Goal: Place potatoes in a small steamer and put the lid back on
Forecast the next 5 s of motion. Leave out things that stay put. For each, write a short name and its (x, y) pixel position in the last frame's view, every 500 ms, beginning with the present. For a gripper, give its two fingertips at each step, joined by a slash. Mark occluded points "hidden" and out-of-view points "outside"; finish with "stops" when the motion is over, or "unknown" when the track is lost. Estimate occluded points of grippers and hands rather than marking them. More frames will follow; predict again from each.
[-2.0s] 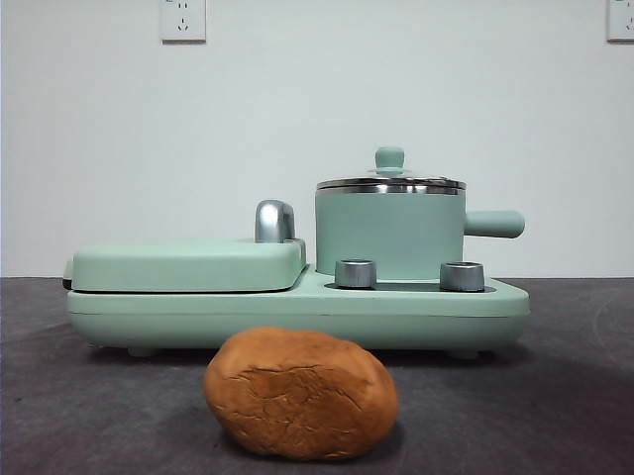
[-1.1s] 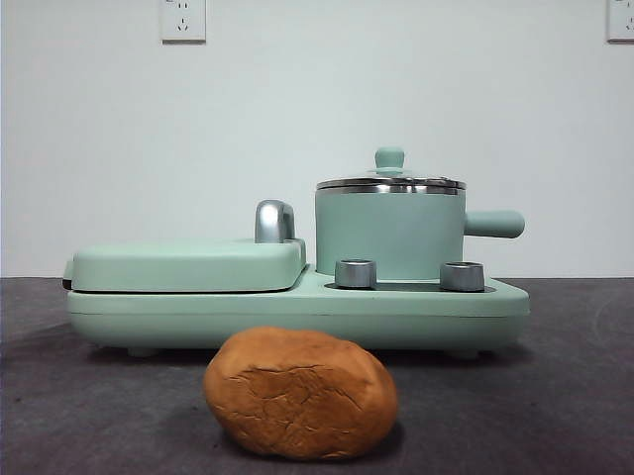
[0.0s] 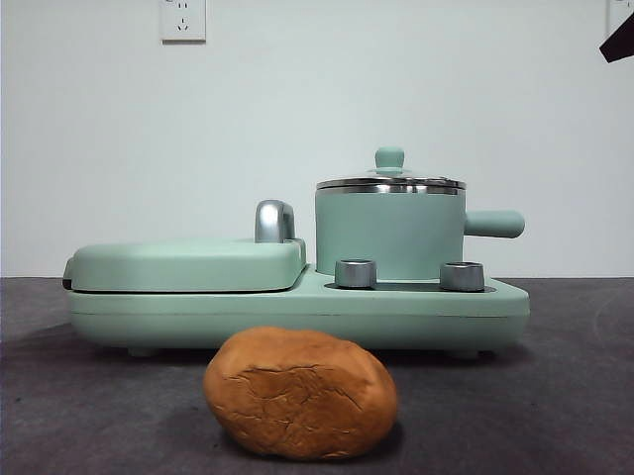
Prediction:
glass lid with green knob: (390, 175) (390, 175) (390, 175) (390, 175) (390, 175) (390, 175) (390, 175) (388, 172) (355, 152) (292, 56) (191, 13)
left gripper: outside outside (302, 74)/(333, 61) (341, 100)/(371, 89) (381, 138)/(411, 131) (376, 163)/(418, 160) (381, 166)/(414, 164) (386, 165)/(409, 162) (355, 141)/(376, 135) (318, 58)/(342, 52) outside
right gripper: (601, 48)/(608, 60) (601, 48)/(608, 60) (601, 48)/(608, 60) (601, 48)/(608, 60) (601, 48)/(608, 60) (601, 48)/(608, 60) (601, 48)/(608, 60) (601, 48)/(608, 60) (601, 48)/(608, 60) (598, 47)/(605, 59) (580, 48)/(593, 59)

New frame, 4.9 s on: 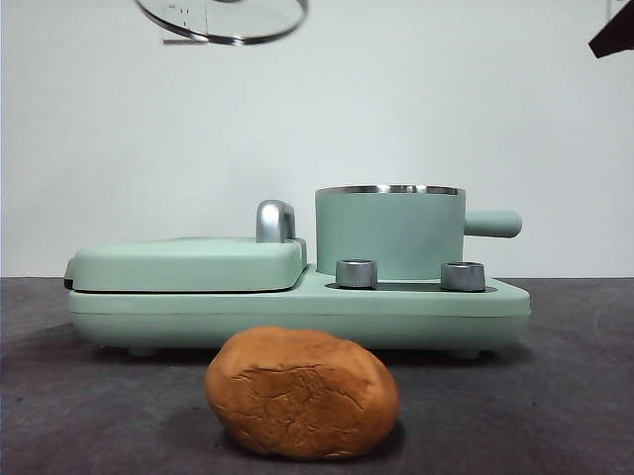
glass lid with green knob: (222, 8) (114, 25) (85, 35) (67, 41) stops
brown potato: (301, 393) (301, 393) (301, 393) (301, 393) (309, 287) (346, 90) (376, 76) (386, 169) hidden hidden hidden
right gripper: (589, 45)/(597, 56) (554, 59)/(579, 67) (444, 190)/(461, 194) (362, 328)/(386, 319) (340, 297)/(385, 286) (359, 78)/(409, 87) (378, 65)/(422, 68) (387, 167)/(422, 162) (388, 198)/(421, 193) (384, 143)/(423, 142) (419, 38)/(464, 46)

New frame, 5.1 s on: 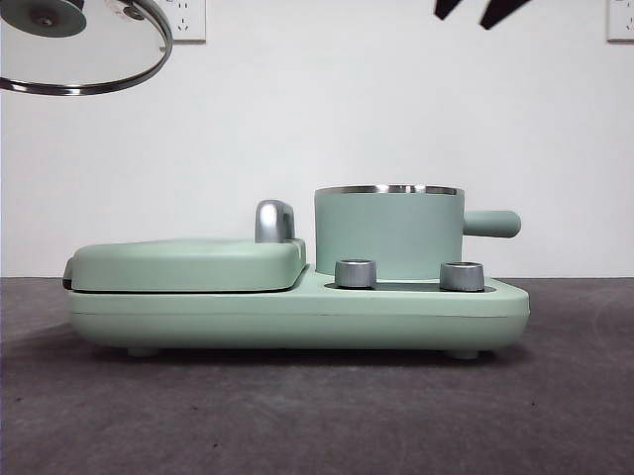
glass lid with green knob: (70, 37) (87, 43) (174, 57) (294, 105) (362, 120) (382, 150) (384, 158) (388, 170) stops
left gripper: outside (74, 7)/(104, 3) (183, 29)/(211, 21) (295, 85)/(319, 79) (362, 106)/(383, 101) (382, 137)/(404, 133) (384, 146)/(406, 143) (388, 161)/(409, 157) (388, 164)/(410, 160) stops
right gripper: (440, 17)/(485, 27) (543, 65)/(597, 76) outside (588, 7)/(632, 0) (595, 14)/(632, 0) stops

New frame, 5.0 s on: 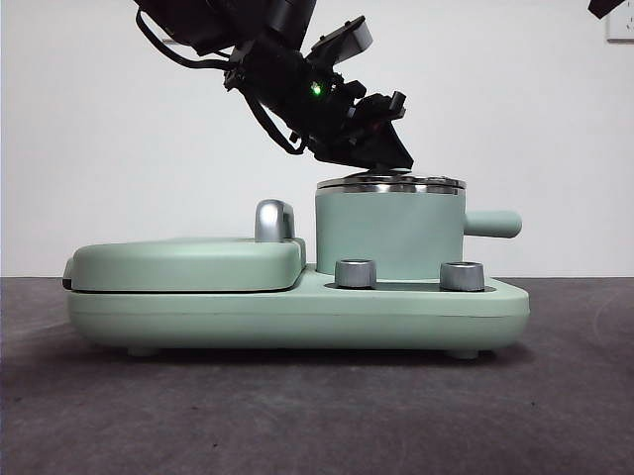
left gripper: (390, 167)/(412, 164) (387, 167)/(413, 164) (356, 148)/(409, 143) (263, 61)/(309, 31) (124, 72)/(173, 32) (36, 149)/(98, 99) (52, 138)/(73, 119) (31, 124)/(37, 115) outside outside outside
right gripper: (596, 15)/(632, 1) (596, 15)/(632, 1) (596, 15)/(632, 1) (596, 15)/(632, 1) (596, 15)/(632, 1) (597, 15)/(632, 1) (610, 10)/(629, 12) (615, 9)/(627, 16) (615, 9)/(627, 16) (612, 7)/(625, 14) (615, 0)/(626, 5)

